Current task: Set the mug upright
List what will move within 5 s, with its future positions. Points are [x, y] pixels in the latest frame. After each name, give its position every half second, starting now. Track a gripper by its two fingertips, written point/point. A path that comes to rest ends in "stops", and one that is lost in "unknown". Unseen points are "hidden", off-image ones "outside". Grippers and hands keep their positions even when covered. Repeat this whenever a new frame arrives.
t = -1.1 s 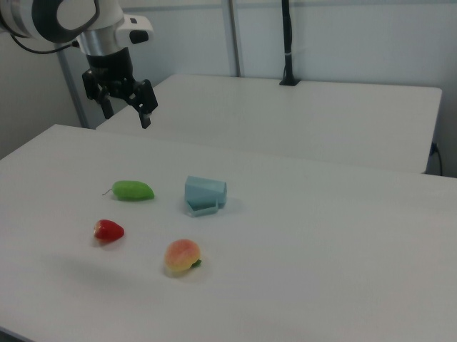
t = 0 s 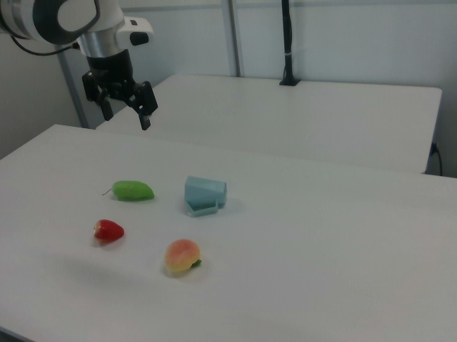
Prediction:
light blue mug: [206, 194] [206, 194] [206, 194] [206, 194] [206, 194] [206, 194] [206, 194] [206, 194] [206, 194] [209, 191] [210, 185]
gripper: [146, 127]/[112, 119] [146, 128]/[112, 119] [146, 128]/[112, 120] [151, 126]/[118, 118] [155, 121]/[131, 118] [169, 140]/[154, 139] [180, 165]/[168, 167] [191, 181]/[180, 188] [206, 187]/[197, 195] [210, 192]/[208, 194] [211, 184]/[211, 185]

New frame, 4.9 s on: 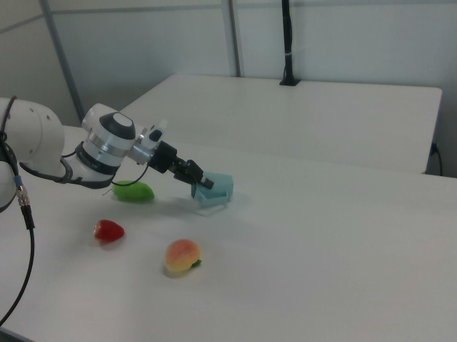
light blue mug: [212, 188] [203, 176] [178, 188] [152, 199] [127, 211] [135, 216] [142, 220] stops
gripper: [212, 186]/[211, 186] [203, 177]/[203, 177] [180, 158]/[179, 157] [140, 169]/[139, 168] [135, 215]/[134, 214] [146, 222]/[145, 221] [151, 225]/[148, 224] [159, 220]/[140, 209] [145, 154]/[120, 140] [128, 126]/[102, 110] [156, 121]/[125, 110]

